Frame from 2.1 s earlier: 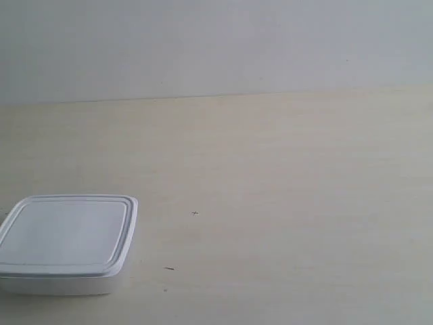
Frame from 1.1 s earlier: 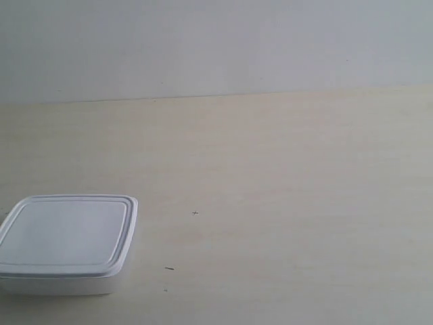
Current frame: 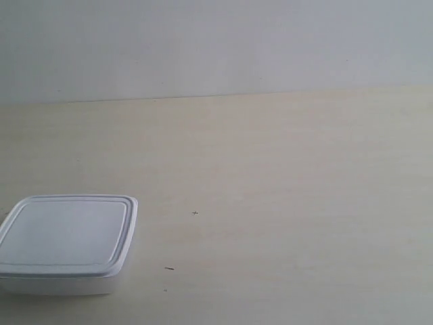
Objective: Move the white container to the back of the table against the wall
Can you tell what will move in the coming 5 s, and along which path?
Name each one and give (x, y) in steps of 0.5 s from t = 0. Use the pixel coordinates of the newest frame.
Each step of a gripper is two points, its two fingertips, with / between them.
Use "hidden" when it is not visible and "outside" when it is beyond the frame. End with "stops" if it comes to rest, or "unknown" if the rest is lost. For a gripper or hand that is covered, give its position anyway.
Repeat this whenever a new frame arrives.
white lidded container: (66, 244) (66, 244) (66, 244) (66, 244) (66, 244) (66, 244) (66, 244) (68, 238) (71, 225) (75, 210) (78, 195)
robot's left gripper: outside outside (30, 233)/(31, 233) (42, 257)/(42, 257) (8, 295)/(9, 295) (9, 307)/(10, 307) (17, 299)/(17, 299) (26, 290)/(26, 290) (33, 275)/(34, 275) (44, 260)/(44, 260) (42, 233)/(43, 233)
robot's right gripper: outside (363, 163)/(363, 163) (319, 143)/(319, 143) (231, 194)/(232, 194) (170, 244)/(171, 244) (113, 291)/(114, 290) (96, 292)/(97, 292) (95, 295)/(95, 295) (83, 260)/(84, 260) (81, 250)/(82, 250) (79, 221)/(80, 220)

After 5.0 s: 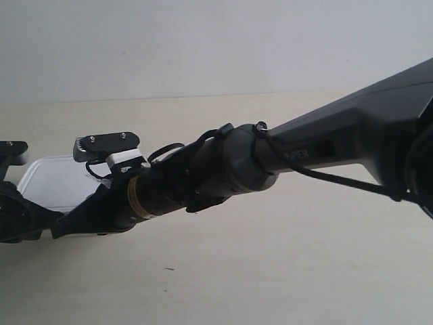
white lidded container: (78, 195) (83, 177) (86, 163) (87, 153) (89, 144) (93, 136) (97, 129) (100, 122) (103, 117) stops
robot's left gripper: (42, 233)/(43, 233) (50, 214)/(50, 214) (63, 198)/(64, 198) (48, 185)/(49, 185) (52, 172)/(52, 172) (58, 159)/(58, 159) (62, 151)/(63, 151) (66, 143)/(66, 143) (72, 138)/(72, 138) (88, 142)/(88, 142) (91, 134)/(92, 134)
robot's right gripper: (79, 221)/(80, 220) (78, 200)/(78, 200) (83, 181)/(84, 181) (89, 176)/(89, 176) (93, 156)/(93, 156) (93, 150)/(94, 150) (103, 149)/(104, 149) (109, 136)/(110, 136) (112, 132)/(113, 132) (115, 146)/(115, 146) (187, 128)/(187, 128)

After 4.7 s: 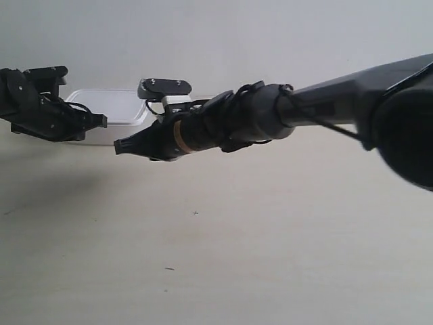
white lidded container: (105, 116) (106, 116) (108, 113) (109, 109) (110, 105) stops
robot's left gripper: (87, 136)/(87, 136) (100, 133)/(100, 133) (108, 137)/(108, 137) (113, 128)/(113, 128) (118, 126)/(118, 126) (117, 123)/(117, 123) (113, 130)/(113, 130) (99, 135)/(99, 135) (40, 137)/(41, 137) (14, 208)/(15, 208) (17, 224)/(17, 225)
robot's right gripper: (142, 148)/(142, 148) (205, 125)/(206, 125) (246, 107)/(246, 107) (252, 121)/(253, 121) (253, 105)/(254, 105) (276, 129)/(277, 129) (291, 123)/(291, 123) (307, 122)/(308, 121) (422, 143)/(422, 143) (426, 187)/(426, 188) (425, 188)/(426, 188)

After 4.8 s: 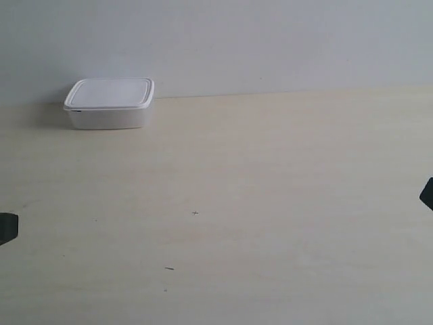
robot's left gripper: (17, 224)/(17, 224) (4, 216)/(5, 217) outside outside outside outside stops
robot's right gripper: (425, 188)/(426, 188) outside outside outside outside outside outside outside outside outside outside

